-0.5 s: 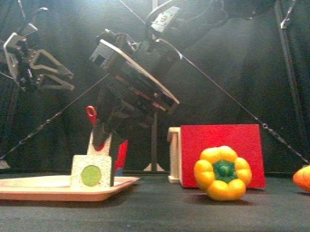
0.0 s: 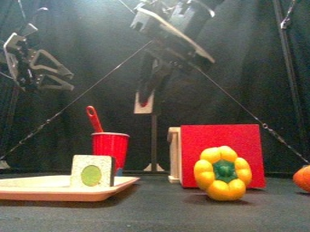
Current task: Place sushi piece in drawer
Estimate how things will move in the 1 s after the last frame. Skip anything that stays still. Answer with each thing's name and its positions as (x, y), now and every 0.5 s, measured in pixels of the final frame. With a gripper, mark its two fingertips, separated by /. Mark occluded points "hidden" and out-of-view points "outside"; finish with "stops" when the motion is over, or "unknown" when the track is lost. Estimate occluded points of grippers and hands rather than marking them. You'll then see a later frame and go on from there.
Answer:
sushi piece with red center: (147, 103) (204, 109) (207, 126)
right gripper: (142, 104)/(154, 102) (200, 109)/(211, 109) (199, 116)/(212, 118)

